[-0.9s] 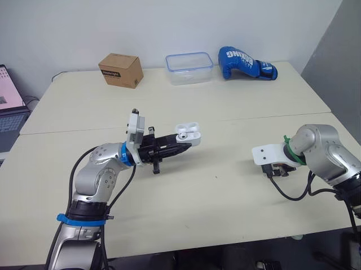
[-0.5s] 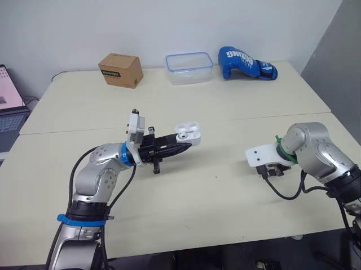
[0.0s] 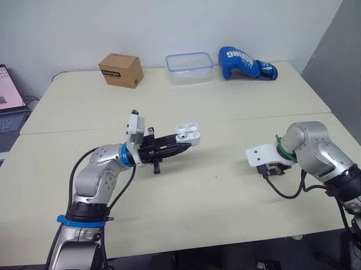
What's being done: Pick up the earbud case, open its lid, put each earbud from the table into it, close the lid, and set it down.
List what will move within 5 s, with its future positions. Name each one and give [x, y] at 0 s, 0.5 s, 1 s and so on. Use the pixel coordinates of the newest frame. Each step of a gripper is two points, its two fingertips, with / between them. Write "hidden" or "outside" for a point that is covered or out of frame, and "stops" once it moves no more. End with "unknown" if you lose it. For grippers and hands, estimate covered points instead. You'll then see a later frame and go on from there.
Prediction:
white earbud: [182, 136] [182, 137] [182, 137] [184, 137] [187, 137] [190, 135] [190, 135] [191, 135] [190, 132] [189, 133] [189, 135]
white earbud: hidden hidden hidden [240, 138] [224, 130] [206, 125] [201, 127] [201, 129] [199, 130] [199, 132] [200, 134]
left gripper: [191, 145]/[188, 136] [191, 145]/[188, 136] [192, 145]/[188, 136] [192, 146]/[189, 137] [195, 145]/[192, 136] [197, 144]/[194, 135] [198, 143]/[194, 134] [198, 143]/[195, 134] [197, 141]/[194, 132] [197, 142]/[193, 133] [197, 144]/[193, 135]
right gripper: [263, 164]/[259, 157] [262, 163]/[261, 159] [263, 160]/[262, 156] [247, 147]/[248, 143] [220, 133]/[223, 128] [202, 127]/[205, 123] [197, 129]/[200, 124] [197, 131]/[201, 125] [193, 139]/[202, 126] [205, 132]/[212, 118] [200, 129]/[205, 119]

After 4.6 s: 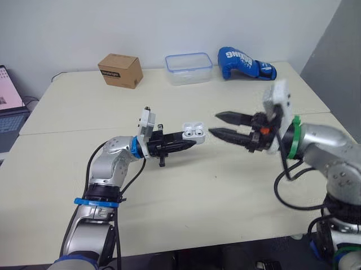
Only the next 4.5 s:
white earbud case: [193, 133] [194, 135] [195, 137] [195, 139] [191, 142] [195, 147] [197, 150] [194, 149] stops
left gripper: [197, 142]/[193, 133] [197, 145]/[193, 135] [197, 147]/[193, 137] [197, 146]/[193, 137] [193, 147]/[190, 140] [198, 151]/[196, 145] [200, 153]/[198, 149] [196, 154]/[190, 148] [180, 160]/[170, 152] [160, 170]/[148, 163]
right gripper: [208, 130]/[215, 115] [198, 129]/[202, 120] [188, 128]/[190, 125] [188, 125]/[189, 123] [212, 131]/[213, 128] [225, 140]/[226, 138] [230, 146]/[231, 144] [230, 147]/[231, 145] [227, 150]/[229, 148] [223, 161]/[225, 159]

